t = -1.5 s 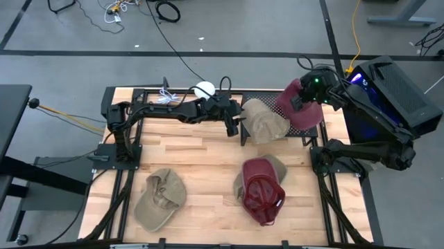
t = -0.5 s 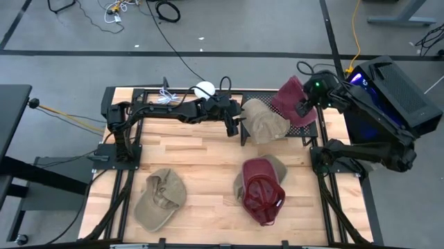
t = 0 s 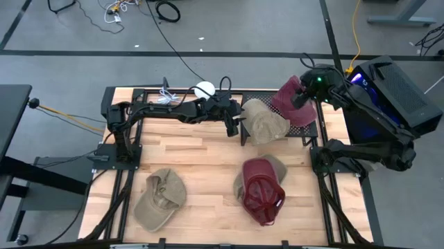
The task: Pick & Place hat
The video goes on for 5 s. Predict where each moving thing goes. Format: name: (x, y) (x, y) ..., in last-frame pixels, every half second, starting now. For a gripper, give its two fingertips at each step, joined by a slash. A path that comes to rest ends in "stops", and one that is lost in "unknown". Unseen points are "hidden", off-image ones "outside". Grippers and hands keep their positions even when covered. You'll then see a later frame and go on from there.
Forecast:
left gripper: (246, 118)/(245, 109) (246, 118)/(245, 109) (246, 118)/(245, 109) (246, 118)/(245, 109) (239, 113)/(238, 104) (206, 146)/(207, 138) (182, 176)/(189, 169) (166, 199)/(177, 190) (168, 199)/(180, 186) (168, 193)/(175, 186) (178, 184)/(181, 181)
right gripper: (290, 98)/(290, 95) (292, 99)/(291, 96) (293, 101)/(293, 96) (295, 102)/(294, 95) (300, 100)/(300, 86) (297, 98)/(302, 85) (284, 109)/(288, 94) (272, 119)/(274, 104) (265, 127)/(266, 112) (265, 129)/(265, 115) (264, 130)/(265, 116)

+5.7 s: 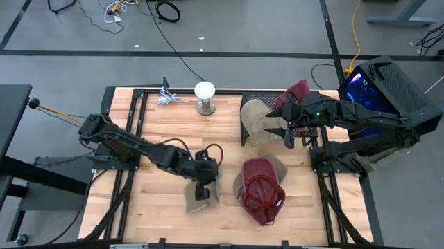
tan baseball cap: (202, 187) (230, 186) (229, 181) (231, 178) (235, 176) (247, 171) (255, 164) (259, 146) (248, 113) (250, 106) (245, 86)
left gripper: (210, 176)/(211, 174) (228, 177)/(228, 175) (232, 165)/(232, 163) (233, 161)/(233, 159) (235, 158)/(235, 154) (238, 157)/(238, 146) (239, 155)/(239, 141) (230, 162)/(229, 152) (223, 179)/(225, 169) (243, 153)/(239, 141) (260, 138)/(255, 126)
right gripper: (264, 130)/(265, 116) (262, 145)/(257, 130) (257, 156)/(248, 141) (247, 158)/(239, 146) (247, 158)/(246, 151) (261, 154)/(260, 147) (272, 149)/(273, 141) (278, 141)/(279, 134) (270, 109)/(271, 107) (272, 88)/(273, 86) (259, 78)/(260, 76)

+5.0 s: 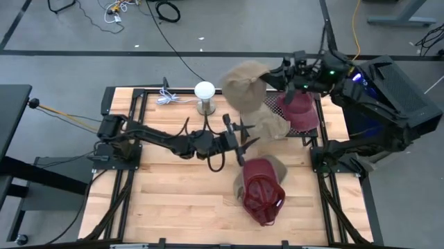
tan baseball cap: (245, 86) (241, 96) (244, 102) (249, 106) (251, 113) (252, 118) (239, 124) (217, 133) (218, 138) (222, 139) (227, 140)
left gripper: (260, 138)/(255, 126) (250, 122)/(245, 116) (247, 116)/(241, 108) (245, 114)/(238, 100) (245, 111)/(237, 93) (245, 111)/(242, 100) (235, 113)/(235, 111) (222, 119)/(222, 117) (221, 121)/(220, 118) (221, 115)/(220, 110) (221, 109)/(219, 101)
right gripper: (259, 78)/(260, 76) (258, 90)/(260, 88) (259, 95)/(261, 93) (261, 99)/(263, 97) (263, 105)/(264, 103) (264, 110)/(265, 108) (263, 112)/(263, 106) (251, 118)/(247, 103) (234, 125)/(230, 108) (234, 128)/(234, 117) (234, 130)/(237, 125)

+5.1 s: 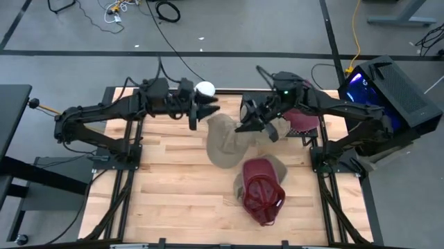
tan baseball cap: (228, 140) (237, 121) (243, 94) (246, 91) (251, 88) (255, 84) (259, 81) (259, 84) stops
left gripper: (221, 108)/(219, 100) (224, 111)/(222, 98) (236, 133)/(235, 123) (237, 129)/(236, 123) (234, 120)/(233, 112) (239, 109)/(239, 106) (236, 105)/(235, 97) (225, 106)/(223, 98) (231, 109)/(230, 104) (236, 107)/(235, 103) (238, 105)/(237, 102)
right gripper: (234, 131)/(238, 127) (248, 113)/(250, 110) (246, 89)/(248, 86) (249, 84)/(250, 82) (259, 83)/(261, 80) (264, 79)/(265, 77) (268, 75)/(270, 73) (269, 76)/(270, 74) (267, 80)/(269, 78) (267, 82)/(268, 80) (269, 78)/(270, 76)

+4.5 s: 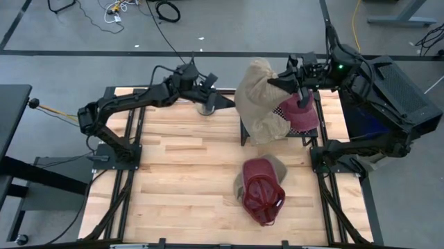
tan baseball cap: (259, 89) (261, 86) (259, 80) (259, 81) (255, 75) (252, 83) (252, 84) (251, 85) (252, 91) (251, 94) (251, 95)
left gripper: (236, 107)/(235, 103) (238, 105)/(237, 102) (241, 106)/(240, 104) (242, 104)/(241, 102) (232, 97)/(231, 95) (230, 102)/(229, 100) (229, 102)/(228, 100) (228, 103)/(228, 101) (228, 107)/(228, 104) (228, 109)/(227, 107) (227, 110)/(226, 108)
right gripper: (267, 82)/(268, 80) (269, 78)/(270, 76) (273, 76)/(274, 74) (273, 76)/(274, 74) (279, 84)/(284, 75) (277, 91)/(282, 72) (286, 87)/(293, 64) (299, 79)/(312, 56) (288, 91)/(285, 67) (278, 95)/(272, 79) (270, 95)/(270, 90)

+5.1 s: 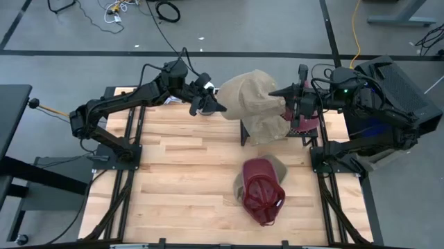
tan baseball cap: (250, 95) (255, 92) (261, 88) (271, 86) (264, 85) (260, 79) (259, 73) (259, 71) (260, 68) (260, 70) (258, 75)
left gripper: (227, 111)/(226, 109) (227, 97)/(226, 90) (228, 87)/(227, 76) (233, 95)/(233, 84) (233, 101)/(236, 92) (239, 109)/(239, 99) (242, 103)/(241, 95) (243, 97)/(240, 89) (241, 92)/(238, 84) (240, 89)/(237, 82) (239, 87)/(237, 82)
right gripper: (268, 95)/(269, 93) (272, 90)/(273, 88) (276, 83)/(276, 80) (280, 68)/(278, 64) (271, 66)/(269, 62) (268, 60)/(266, 57) (269, 55)/(267, 51) (273, 51)/(271, 48) (275, 49)/(273, 46) (274, 53)/(273, 49) (272, 60)/(272, 55)

